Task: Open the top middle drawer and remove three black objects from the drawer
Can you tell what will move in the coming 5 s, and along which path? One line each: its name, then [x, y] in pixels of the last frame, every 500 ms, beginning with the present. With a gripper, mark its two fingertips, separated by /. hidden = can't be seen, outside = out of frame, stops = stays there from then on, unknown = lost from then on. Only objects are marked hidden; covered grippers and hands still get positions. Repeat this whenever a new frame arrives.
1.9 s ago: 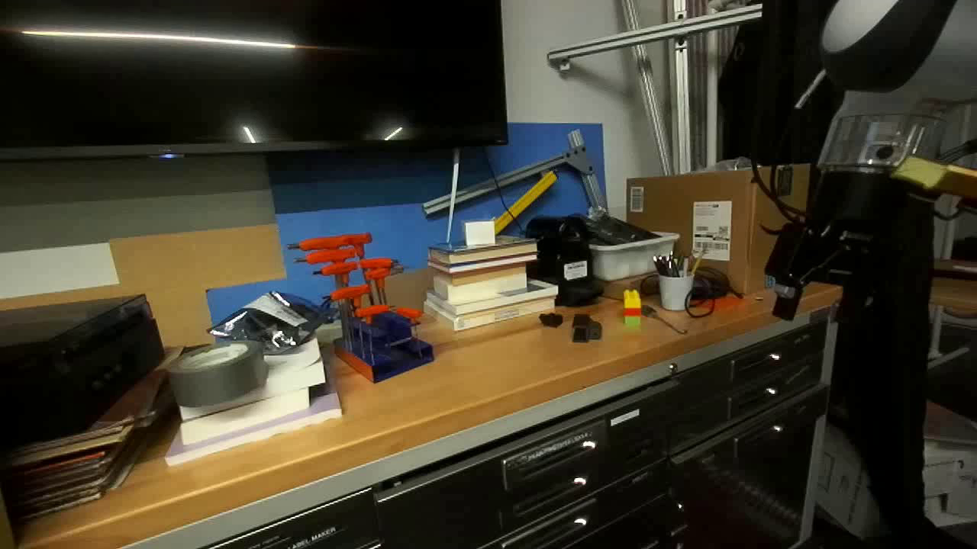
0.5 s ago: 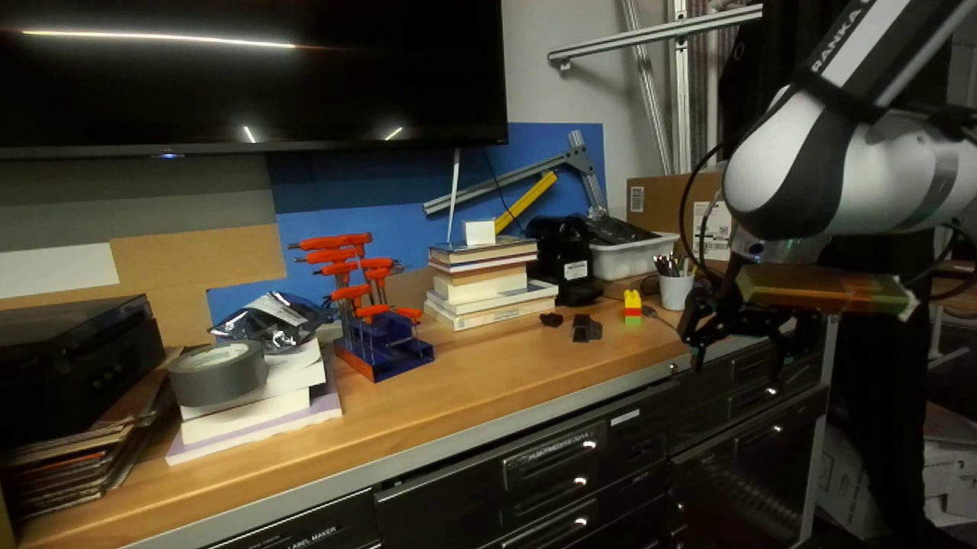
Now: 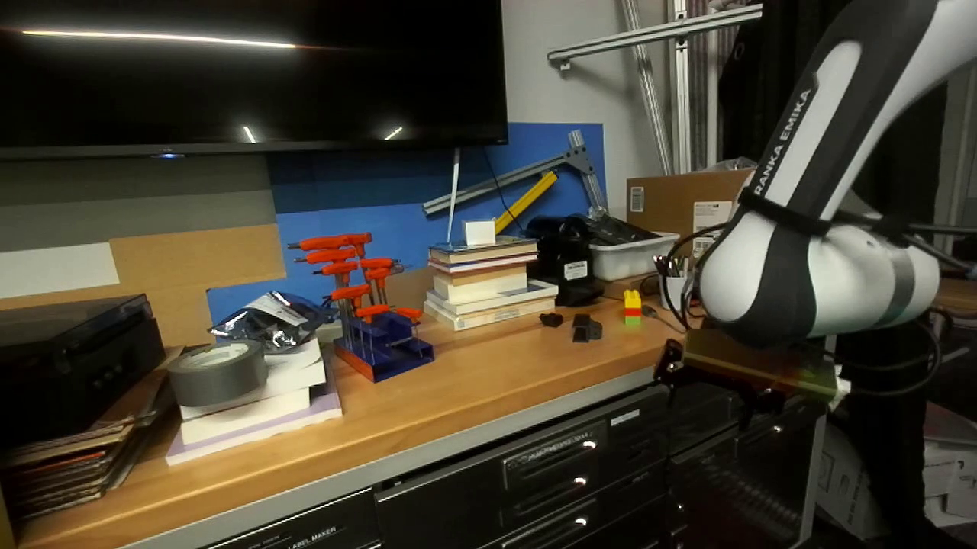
gripper: [736, 425]/[670, 406] [704, 462]/[643, 431] [659, 458]/[608, 423] [640, 454]/[594, 419] [632, 454]/[590, 417] [623, 460]/[587, 416] [617, 462]/[586, 416] [612, 462]/[582, 416] [615, 462]/[585, 414] [614, 464]/[585, 416] [604, 461]/[575, 413]

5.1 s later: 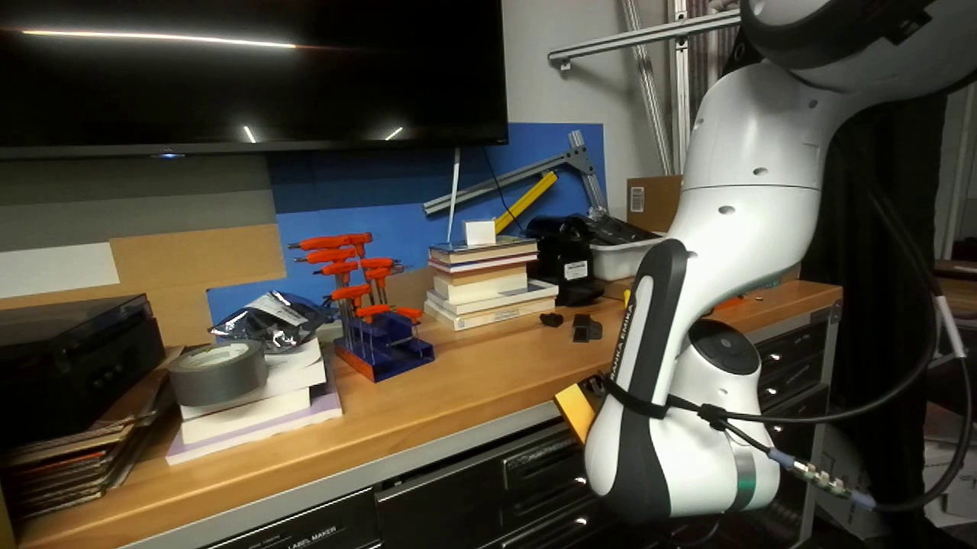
black metal drawer: [534, 465] [535, 466] [539, 473] [553, 483] [586, 491] [619, 497] [628, 500] stops
flat black bracket: hidden hidden hidden hidden [569, 438] [598, 462] [609, 472] stops
black plastic block: hidden hidden hidden [569, 438] [607, 467] [650, 505] [665, 518] stops
gripper: [602, 462]/[573, 415] [598, 469]/[568, 423] [629, 484]/[586, 446] [695, 491]/[639, 462] [788, 511]/[715, 498] [882, 510]/[804, 530] [789, 423]/[727, 451] [694, 413]/[634, 429] [653, 449]/[595, 455] [628, 468]/[571, 473] [619, 466]/[565, 473]

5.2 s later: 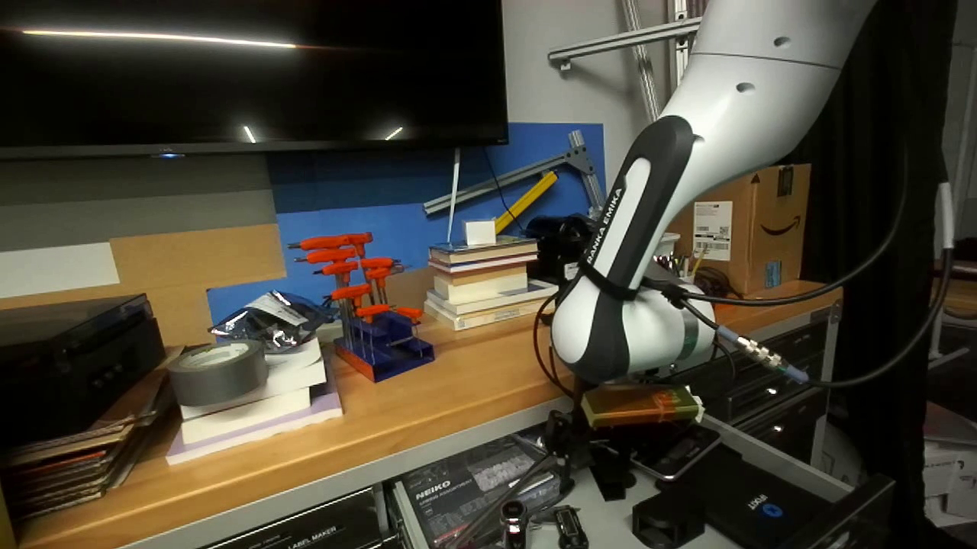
flat black bracket: [611, 473] [608, 472] [605, 471] [603, 470] [603, 468] [609, 458] [609, 432] [577, 359] [534, 349] [496, 356] [483, 356]
gripper: [620, 470]/[567, 477] [620, 468]/[568, 475] [618, 468]/[567, 475] [616, 472]/[572, 478] [607, 476]/[593, 478] [613, 467]/[604, 470] [618, 434]/[609, 438] [584, 357]/[575, 361] [528, 342]/[520, 346] [501, 358]/[494, 362] [501, 352]/[481, 362]

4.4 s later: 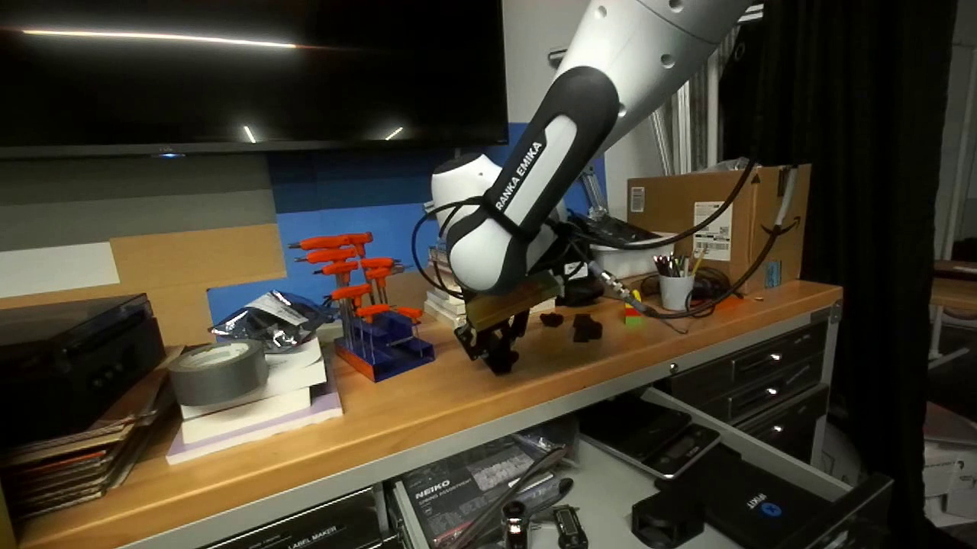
gripper: [505, 357]/[498, 360] [498, 354]/[483, 362] [512, 342]/[475, 362] [518, 328]/[478, 349] [547, 323]/[505, 344] [618, 351]/[572, 377] [706, 401]/[645, 421] [729, 453]/[659, 450] [699, 484]/[637, 458] [694, 506]/[640, 468] [691, 515]/[636, 476]

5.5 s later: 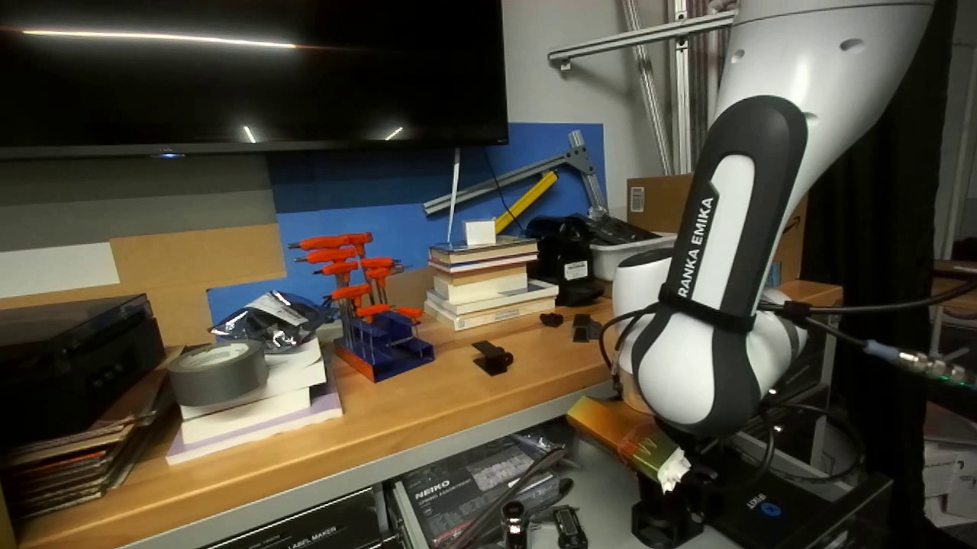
black plastic block: [667, 520] [659, 515] [627, 457] [592, 381] [557, 319] [511, 322] [484, 328] stops
gripper: [692, 527]/[646, 496] [676, 524]/[644, 504] [645, 458]/[612, 447] [608, 363]/[579, 361] [570, 318]/[544, 320] [523, 321]/[501, 324] [496, 326]/[475, 330] [501, 321]/[463, 329] [511, 310]/[472, 321] [547, 287]/[507, 303] [595, 302]/[550, 319]

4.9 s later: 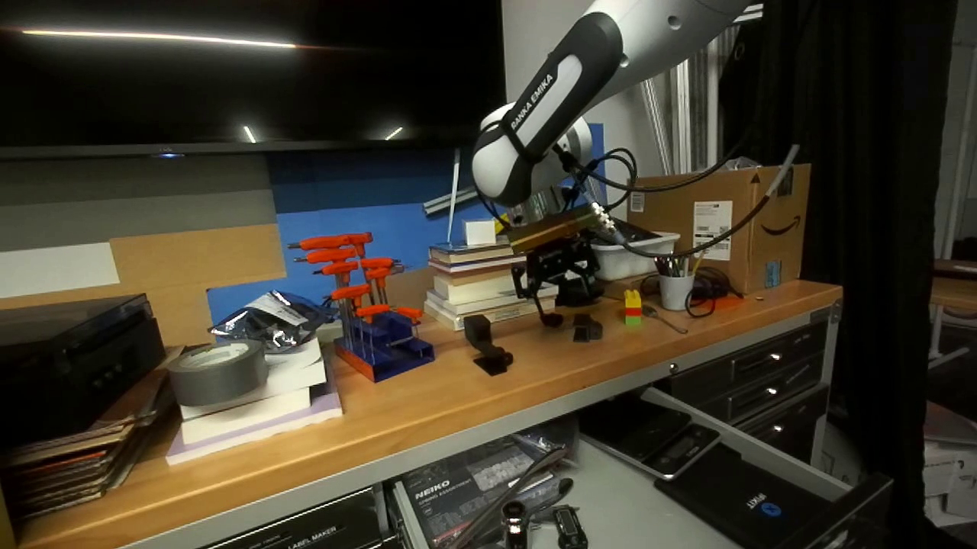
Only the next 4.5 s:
gripper: [589, 295]/[545, 312] [631, 370]/[579, 381] [667, 449]/[608, 443] [678, 498]/[627, 472] [649, 528]/[618, 488] outside/[610, 529] outside outside outside outside

